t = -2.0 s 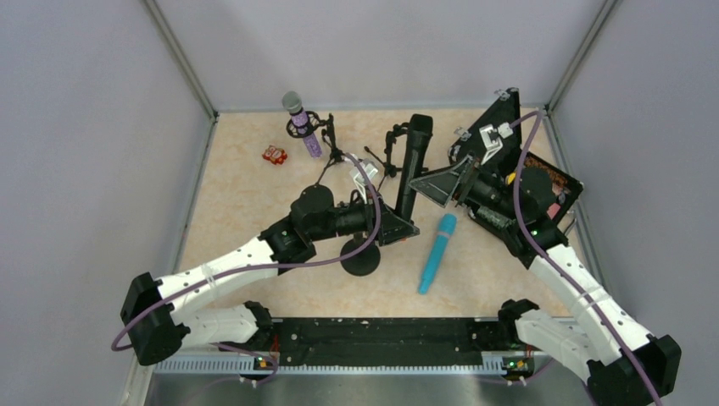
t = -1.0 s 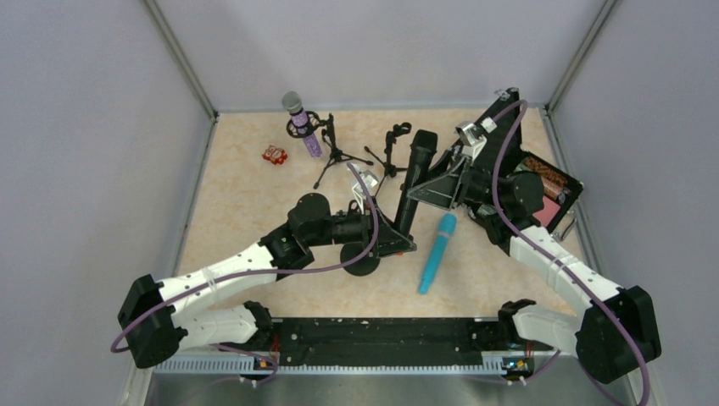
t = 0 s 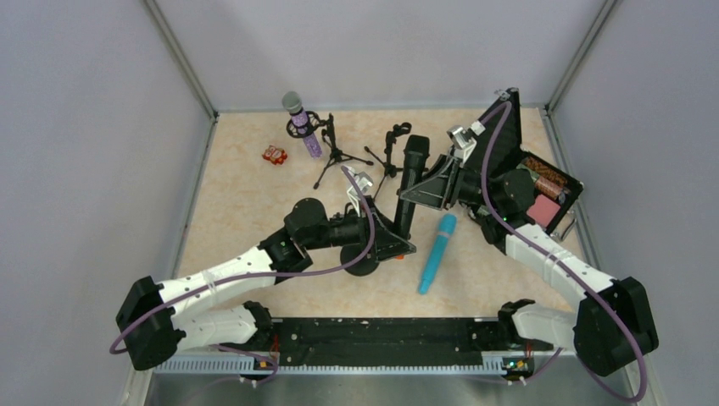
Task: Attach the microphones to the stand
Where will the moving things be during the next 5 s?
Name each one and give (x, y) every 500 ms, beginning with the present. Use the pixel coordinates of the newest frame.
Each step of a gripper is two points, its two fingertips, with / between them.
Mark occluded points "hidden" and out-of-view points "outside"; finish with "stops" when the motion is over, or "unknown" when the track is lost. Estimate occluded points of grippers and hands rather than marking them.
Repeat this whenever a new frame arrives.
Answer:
black microphone with orange end: (410, 194) (413, 197) (418, 197) (419, 197) (420, 198) (420, 198) (417, 196) (416, 189) (421, 174) stops
robot's left gripper: (411, 236)/(416, 247) (405, 220)/(415, 236) (359, 178)/(380, 187) (303, 172)/(338, 180) (317, 195)/(342, 224) (339, 211)/(351, 247) (337, 188)/(348, 224) (355, 187)/(360, 220) stops
robot's right gripper: (399, 193)/(397, 190) (402, 198)/(402, 194) (407, 197)/(409, 193) (408, 197)/(411, 194) (409, 198)/(412, 194) (409, 198)/(412, 195) (406, 196)/(410, 192) (405, 185)/(409, 181) (409, 174)/(416, 170) stops

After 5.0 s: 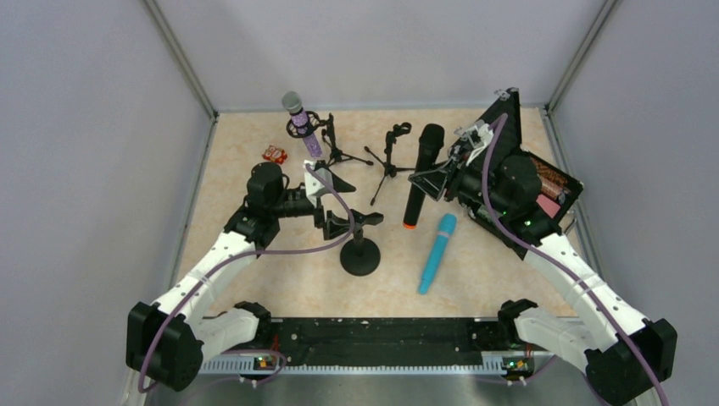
black microphone with orange end: (422, 174) (416, 178) (412, 180) (410, 181) (409, 181) (409, 182) (405, 183) (398, 185) (390, 186) stops
robot's left gripper: (356, 190)/(362, 224) (360, 196)/(363, 231) (363, 206)/(366, 237) (364, 208)/(366, 236) (364, 207)/(367, 237) (365, 209)/(367, 236) (366, 218)/(366, 226) (366, 215)/(367, 228) (365, 211)/(367, 231) (364, 206)/(368, 236) (364, 218)/(365, 228)
robot's right gripper: (410, 175)/(417, 170) (401, 181)/(407, 173) (399, 183)/(406, 175) (397, 185)/(404, 177) (396, 187)/(402, 178) (396, 187)/(402, 179) (394, 187)/(401, 178) (382, 194)/(389, 184) (377, 193)/(384, 183) stops

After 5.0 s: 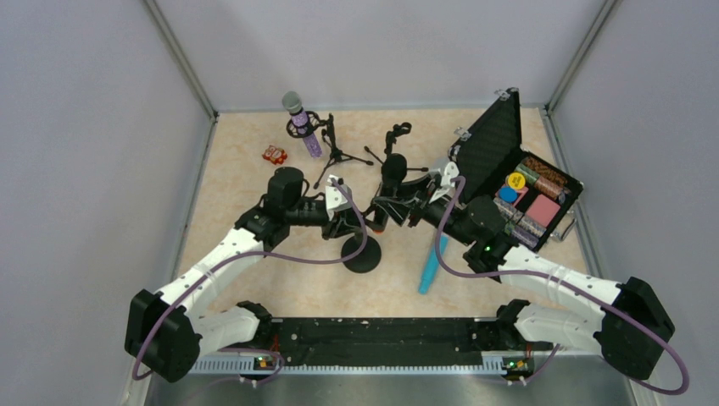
robot's left gripper: (364, 218)/(365, 227) (363, 216)/(364, 229) (362, 215)/(364, 230) (361, 205)/(366, 239) (361, 203)/(366, 237) (350, 190)/(360, 225) (333, 199)/(351, 230) (330, 228)/(349, 251) (347, 227)/(363, 253) (360, 223)/(368, 241) (366, 225)/(369, 233)
robot's right gripper: (375, 196)/(382, 186) (366, 199)/(373, 189) (365, 199)/(373, 189) (360, 207)/(377, 185) (364, 209)/(386, 184) (379, 222)/(401, 196) (385, 237)/(402, 212) (387, 241)/(400, 218) stops

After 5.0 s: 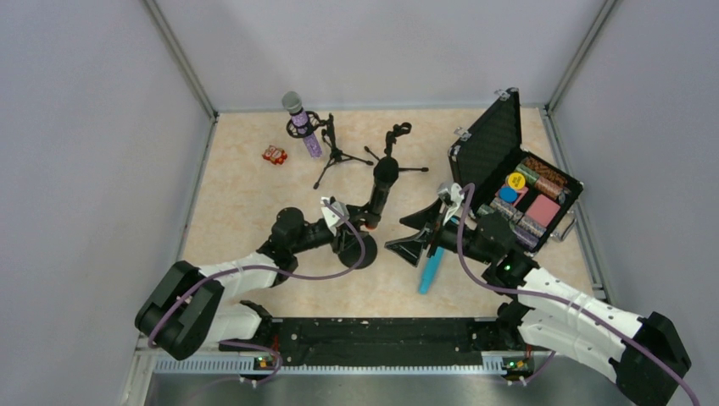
black microphone with orange end: (381, 190) (363, 171) (327, 158) (280, 148) (249, 146) stops
black round-base microphone stand: (358, 240) (345, 230) (321, 223) (289, 217) (269, 214) stops
robot's left gripper: (365, 223)/(368, 230) (346, 209)/(352, 215) (310, 201)/(318, 205) (275, 196)/(283, 197) (259, 195)/(267, 195) (242, 189)/(273, 187) (238, 197)/(271, 193) (234, 201)/(268, 198) (245, 215)/(280, 219) stops
robot's right gripper: (386, 242)/(399, 219) (386, 242)/(400, 220) (387, 242)/(401, 219) (387, 242)/(401, 219) (387, 241)/(402, 219) (387, 241)/(402, 219) (388, 242)/(402, 220) (382, 193)/(399, 183) (372, 148)/(384, 151) (354, 132)/(362, 138) (349, 131)/(356, 140)

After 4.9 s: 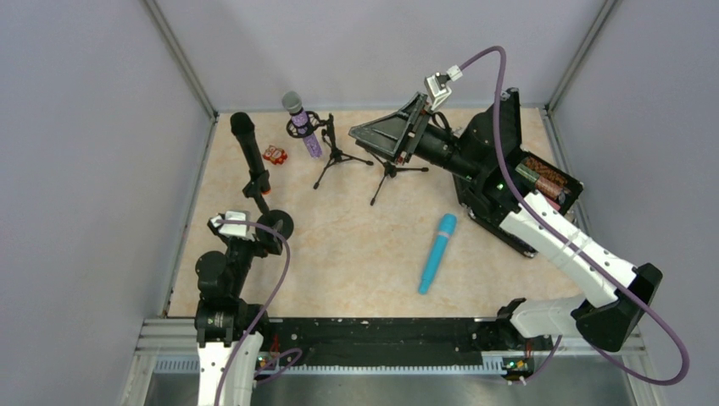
robot's left gripper: (245, 215)/(280, 220) (244, 215)/(279, 220) (243, 215)/(278, 219) (243, 215)/(278, 219) (243, 215)/(279, 220) (244, 215)/(279, 220) (244, 215)/(279, 220) (244, 215)/(279, 220) (233, 211)/(271, 216) (246, 166)/(282, 177) (331, 141)/(357, 162)
robot's right gripper: (349, 132)/(355, 140) (350, 131)/(358, 142) (350, 133)/(359, 148) (358, 125)/(365, 142) (358, 124)/(363, 143) (358, 129)/(359, 145) (367, 130)/(371, 147) (382, 148)/(392, 157) (392, 189)/(415, 187) (399, 232)/(424, 228) (405, 243)/(429, 238)

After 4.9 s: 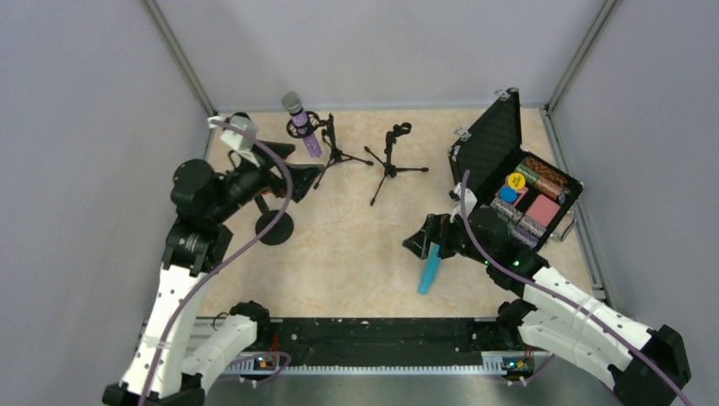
small black tripod stand with clip: (392, 160) (392, 160) (392, 160) (396, 162) (401, 174) (403, 197) (385, 204) (369, 221) (362, 242) (362, 249) (362, 249)
robot's left gripper: (295, 146)/(323, 163) (382, 152)/(407, 172) (383, 144)/(410, 156) (391, 137)/(403, 142) (397, 142)/(407, 148) (410, 167)/(420, 175) (389, 178)/(399, 185) (367, 193)/(378, 201) (359, 223)/(368, 234) (361, 221)/(376, 250) (367, 211)/(381, 245)
robot's right gripper: (404, 241)/(429, 236) (412, 246)/(435, 241) (417, 252)/(440, 248) (417, 253)/(440, 249) (416, 248)/(440, 244) (418, 242)/(442, 237) (419, 243)/(444, 237) (421, 242)/(448, 239) (430, 243)/(460, 245) (432, 250)/(462, 255) (429, 251)/(455, 254)

